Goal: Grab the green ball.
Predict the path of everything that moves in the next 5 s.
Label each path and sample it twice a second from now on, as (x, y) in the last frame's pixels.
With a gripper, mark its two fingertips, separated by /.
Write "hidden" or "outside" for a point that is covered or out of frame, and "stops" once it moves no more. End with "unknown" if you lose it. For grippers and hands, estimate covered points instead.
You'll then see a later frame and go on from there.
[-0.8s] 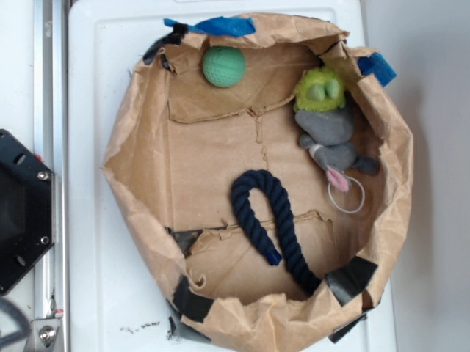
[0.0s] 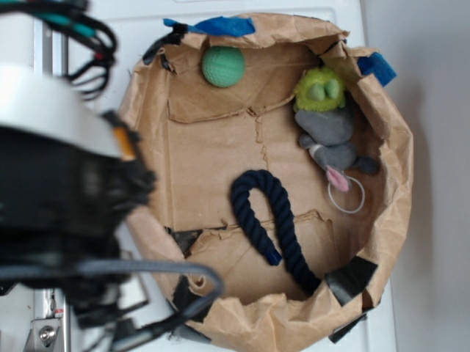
black robot gripper: (121, 136)/(132, 213) (204, 93)/(199, 167) (230, 87)/(223, 153) (237, 75)/(230, 138) (239, 62)/(231, 125) (246, 66)/(237, 127) (248, 68)/(236, 127) (236, 65)/(220, 125) (234, 53)/(214, 111) (227, 45)/(210, 104) (231, 44)/(217, 99)

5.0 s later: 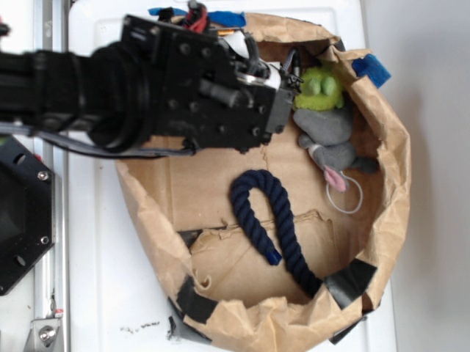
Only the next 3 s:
black robot gripper: (231, 44)/(217, 99) (237, 45)/(220, 98) (242, 46)/(224, 94) (243, 47)/(227, 88) (243, 45)/(227, 85) (237, 46)/(213, 78) (232, 49)/(197, 69)

